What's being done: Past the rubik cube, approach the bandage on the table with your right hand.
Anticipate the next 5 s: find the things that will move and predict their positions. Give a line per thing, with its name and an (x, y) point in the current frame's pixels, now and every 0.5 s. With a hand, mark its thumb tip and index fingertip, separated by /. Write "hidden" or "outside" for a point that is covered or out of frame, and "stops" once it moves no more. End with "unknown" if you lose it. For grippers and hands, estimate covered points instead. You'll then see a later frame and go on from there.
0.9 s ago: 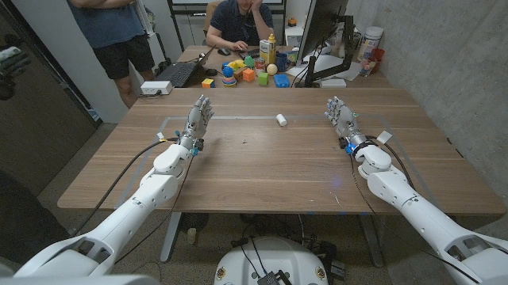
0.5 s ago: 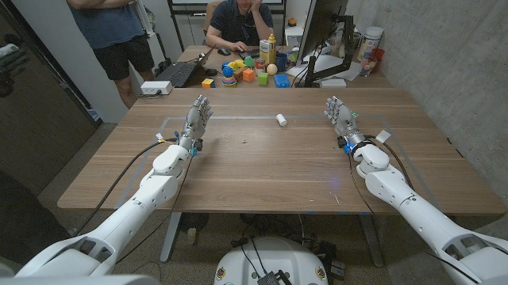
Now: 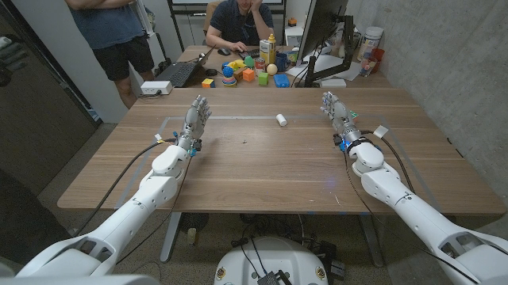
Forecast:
right robot hand: (321, 108)/(325, 93) (312, 99)/(313, 85) (296, 88)/(299, 78) (281, 86)/(283, 71) (268, 91)/(268, 70) (263, 103)/(261, 80) (263, 107)/(262, 87) (264, 112)/(264, 94) (267, 118)/(267, 101) (269, 123)/(269, 107) (271, 125)/(270, 109)
gloved human hand: (11, 41)/(22, 44) (5, 36)/(18, 40) (13, 38)/(26, 42) (24, 43)/(36, 45) (38, 49)/(50, 51) (52, 57)/(63, 60) (59, 63)/(71, 66) (64, 69)/(76, 73) (67, 75)/(78, 78) (68, 79)/(80, 82) (68, 79)/(80, 82)

